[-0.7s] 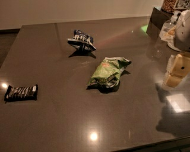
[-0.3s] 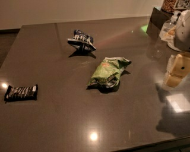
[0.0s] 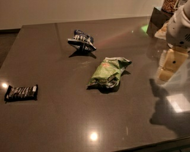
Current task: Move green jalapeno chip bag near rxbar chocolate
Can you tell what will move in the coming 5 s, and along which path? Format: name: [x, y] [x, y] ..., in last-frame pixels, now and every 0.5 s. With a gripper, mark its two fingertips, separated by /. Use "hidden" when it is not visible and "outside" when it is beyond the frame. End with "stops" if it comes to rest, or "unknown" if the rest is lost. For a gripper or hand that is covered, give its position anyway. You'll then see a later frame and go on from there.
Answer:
green jalapeno chip bag: [108, 73] [108, 73] [108, 73] [108, 73] [108, 73] [107, 72] [105, 70] [95, 69] [84, 67] [70, 66] [57, 66]
robot gripper: [160, 83]/[156, 36] [144, 76]/[140, 33] [134, 75]/[127, 36] [127, 77]/[118, 41] [123, 81]/[111, 47] [117, 80]/[107, 54] [111, 74]/[106, 61] [101, 67]/[97, 58] [91, 59]/[88, 56] [76, 57]/[74, 53] [64, 58]/[61, 54]

